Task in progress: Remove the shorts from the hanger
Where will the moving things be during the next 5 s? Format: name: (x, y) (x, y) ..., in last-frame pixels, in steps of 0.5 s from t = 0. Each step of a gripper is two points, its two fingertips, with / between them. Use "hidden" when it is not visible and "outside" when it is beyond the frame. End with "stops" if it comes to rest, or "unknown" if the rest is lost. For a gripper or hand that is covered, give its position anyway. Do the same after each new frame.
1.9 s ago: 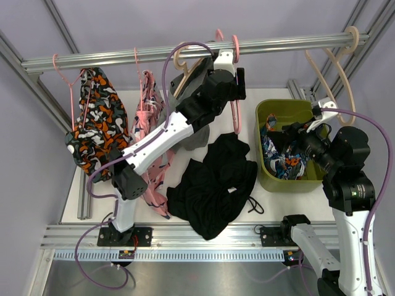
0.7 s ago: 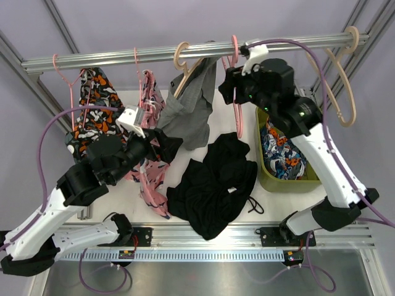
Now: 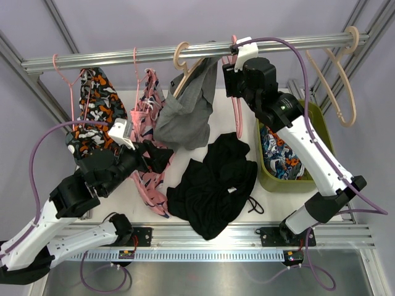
pink plastic hanger: (235, 83) (236, 82) (260, 80) (301, 79) (313, 80) (312, 78) (314, 78) (313, 79) (316, 79) stops
robot's left gripper: (151, 145)/(172, 150) (148, 149)/(169, 153) (150, 149)/(170, 153) (153, 149)/(174, 153) (155, 149)/(175, 154) (154, 149)/(174, 154) (158, 146)/(179, 153) (163, 135)/(184, 145) (167, 134)/(188, 147) (169, 144)/(188, 156) (162, 150)/(181, 161)
robot's right gripper: (227, 80)/(241, 76) (233, 84)/(235, 84) (259, 81)/(260, 81) (303, 81)/(303, 81) (311, 81)/(311, 81) (311, 79)/(312, 78) (310, 80)/(318, 80) (300, 84)/(322, 77) (281, 121)/(296, 99) (226, 184)/(227, 164) (221, 177)/(228, 160)

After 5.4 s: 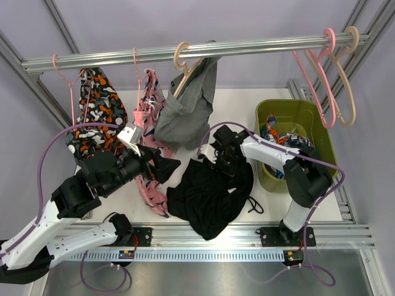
black shorts: (214, 187) (223, 156) (277, 117) (308, 107) (310, 118) (287, 142) (283, 152) (285, 153) stops
robot's left gripper: (161, 151)/(180, 161) (162, 153)/(181, 162) (162, 152)/(181, 162) (162, 152)/(181, 162) (161, 154)/(179, 165) (164, 153)/(182, 163) (169, 153)/(187, 164) (170, 153)/(188, 164) (168, 150)/(186, 161) (168, 107)/(192, 118) (175, 88)/(193, 92)
robot's right gripper: (224, 179)/(224, 179) (229, 120)/(229, 120) (304, 52)/(304, 52) (379, 1)/(379, 1) (353, 38)/(353, 38) (304, 108)/(304, 108) (279, 153)/(279, 153) (274, 161)/(277, 160) (277, 127)/(291, 118) (260, 143)/(269, 130) (257, 142)/(265, 129)

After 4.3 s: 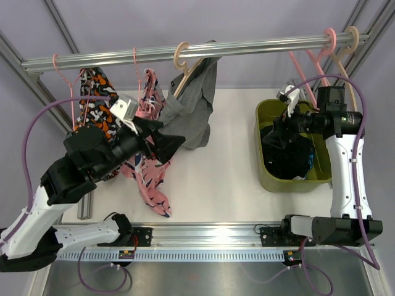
grey shorts: (187, 107) (187, 107) (187, 107) (188, 107) (189, 106) (191, 105) (194, 125) (192, 149) (189, 160) stops
beige plastic hanger: (188, 80) (188, 80) (188, 80) (189, 80) (189, 79) (190, 77) (193, 102) (193, 131) (190, 143) stops
robot's left gripper: (164, 124)/(185, 137) (175, 89)/(195, 94) (171, 82)/(188, 86) (181, 79)/(187, 81) (185, 83)/(186, 83) (187, 82)/(188, 82) (189, 101)/(189, 101) (191, 141)/(191, 142) (186, 148)/(187, 148) stops
robot's right gripper: (264, 139)/(273, 126) (257, 142)/(266, 129) (255, 143)/(264, 131) (255, 145)/(263, 133) (255, 144)/(263, 132) (255, 143)/(263, 130) (255, 132)/(265, 123) (233, 112)/(245, 107) (233, 118)/(238, 115) (227, 119)/(231, 116) (230, 115)/(230, 115)

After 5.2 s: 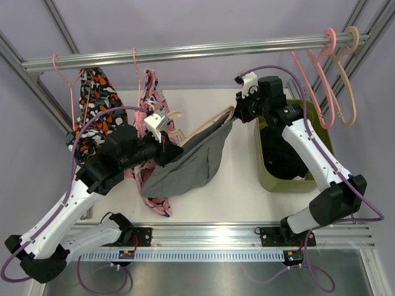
grey shorts: (190, 162) (190, 168) (197, 184) (199, 186) stops
beige plastic hanger: (188, 144) (191, 135) (198, 116) (196, 135) (198, 157) (201, 162) (201, 166) (202, 148) (209, 111) (215, 96) (216, 90)
robot's left gripper: (182, 149)/(183, 149) (184, 141)/(185, 141) (193, 118)/(193, 118) (187, 134)/(187, 134) (197, 154)/(198, 154) (202, 161)/(202, 162) (201, 162)/(202, 163) (199, 149)/(200, 149) (208, 104)/(209, 105) (215, 85)/(215, 85) (216, 83)/(217, 83)
robot's right gripper: (235, 113)/(235, 113) (227, 136)/(227, 136) (222, 155)/(222, 155) (229, 170)/(232, 160) (232, 152)/(229, 134) (228, 149)/(224, 138) (226, 153)/(226, 153) (229, 137)/(232, 118) (245, 135)/(256, 116) (246, 136)/(257, 120) (247, 137)/(258, 121)

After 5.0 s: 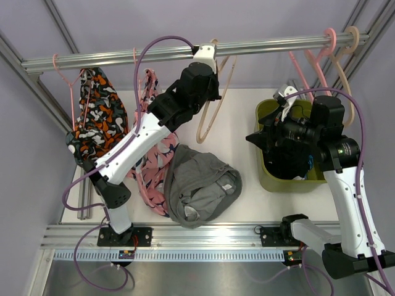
grey shorts: (201, 187) (201, 187) (201, 187) (201, 187) (201, 187) (201, 187) (201, 187) (200, 187) (200, 194) (219, 210) (250, 198)
beige plastic hanger: (216, 90) (213, 87) stops
robot's left gripper: (216, 83)/(217, 83) (212, 81)/(213, 81) (211, 81)/(212, 81) (207, 88)/(212, 88) (193, 87)/(218, 91) (164, 124)/(186, 133) (147, 154)/(167, 160) (145, 159)/(165, 165) (142, 159)/(162, 165) (143, 149)/(162, 159) (152, 142)/(171, 153)
robot's right gripper: (247, 137)/(259, 121) (247, 137)/(259, 121) (247, 137)/(259, 122) (247, 138)/(258, 122) (247, 160)/(251, 137) (233, 191)/(229, 170) (214, 194)/(213, 172) (198, 195)/(200, 175) (199, 195)/(199, 193) (217, 196)/(217, 196) (253, 184)/(253, 184)

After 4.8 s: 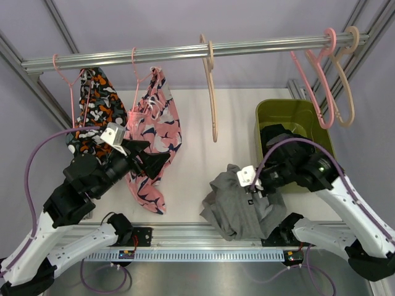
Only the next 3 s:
grey shorts: (244, 205) (264, 185) (283, 134) (286, 134) (286, 138) stops
robot's left gripper: (150, 143)/(170, 153) (150, 140)/(169, 152) (152, 142)/(170, 155) (149, 147)/(167, 161) (153, 149)/(169, 164) (157, 149)/(174, 163) (160, 148)/(177, 161)
robot's right gripper: (243, 191)/(243, 191) (270, 170)/(270, 170) (298, 116)/(298, 116) (298, 129)/(298, 129) (286, 143)/(287, 143) (279, 128)/(299, 116) (283, 129)/(310, 118)

